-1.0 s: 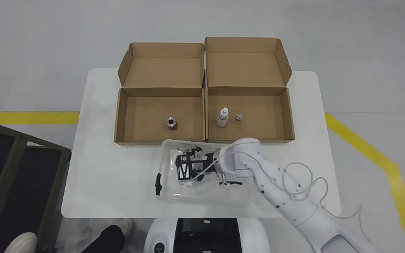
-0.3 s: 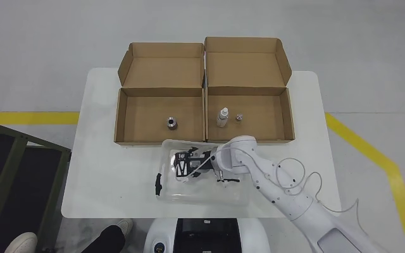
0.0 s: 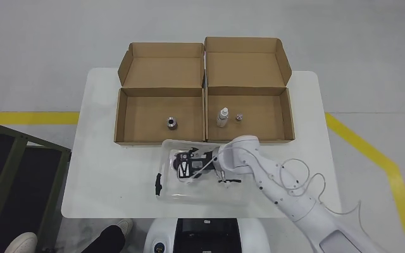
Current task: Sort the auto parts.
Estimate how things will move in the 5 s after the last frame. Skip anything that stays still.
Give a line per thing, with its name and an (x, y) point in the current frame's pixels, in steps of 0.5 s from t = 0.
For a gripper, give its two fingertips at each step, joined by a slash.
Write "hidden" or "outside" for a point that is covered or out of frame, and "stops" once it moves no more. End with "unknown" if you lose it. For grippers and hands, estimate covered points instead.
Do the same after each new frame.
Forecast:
dark metal cylindrical sleeve: (181, 164) (182, 164) (185, 156) (197, 138) (208, 126) (214, 122) (221, 118) (205, 120) (186, 122) (181, 118) (183, 117)
robot's right gripper: (179, 174)/(178, 155) (180, 174)/(179, 154) (179, 173)/(178, 149) (190, 150)/(192, 123) (205, 135)/(210, 105) (223, 128)/(231, 97) (219, 129)/(226, 99) (194, 137)/(197, 110) (181, 133)/(183, 110) (177, 128)/(180, 108) (179, 125)/(183, 108)

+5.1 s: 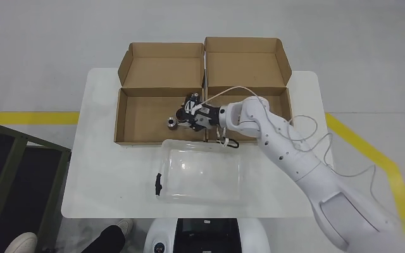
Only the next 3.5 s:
robot's right gripper: (179, 125)/(184, 108) (180, 125)/(185, 109) (180, 128)/(186, 109) (177, 128)/(186, 95) (184, 130)/(196, 88) (211, 126)/(229, 83) (246, 127)/(271, 91) (276, 129)/(307, 98)

